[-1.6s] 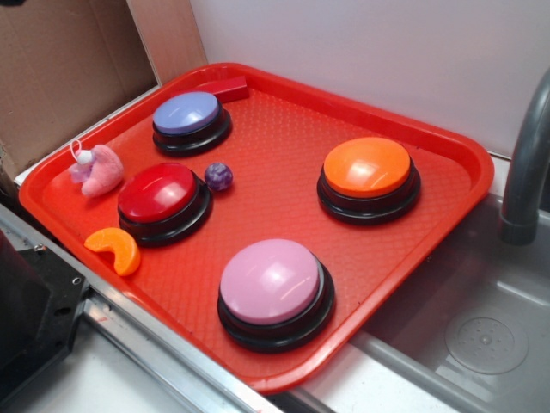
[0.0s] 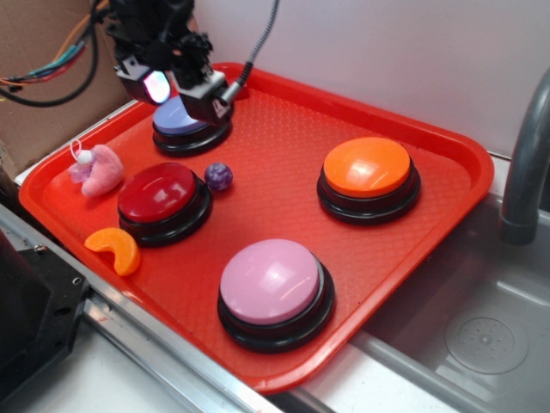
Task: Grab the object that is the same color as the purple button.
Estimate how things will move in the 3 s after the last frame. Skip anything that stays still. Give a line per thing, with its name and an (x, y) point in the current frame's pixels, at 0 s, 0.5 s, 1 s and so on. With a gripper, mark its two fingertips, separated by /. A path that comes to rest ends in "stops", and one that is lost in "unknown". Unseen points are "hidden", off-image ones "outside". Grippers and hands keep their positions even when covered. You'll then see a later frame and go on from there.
purple marbled ball: (218, 176) (218, 176) (218, 176) (218, 177) (217, 177) (214, 159) (198, 79)
robot's right gripper: (161, 102)/(212, 114) (194, 137)/(242, 154) (205, 153)/(252, 174) (205, 166)/(252, 190) (210, 174)/(243, 191) (205, 170)/(236, 185) (191, 81)/(225, 89)

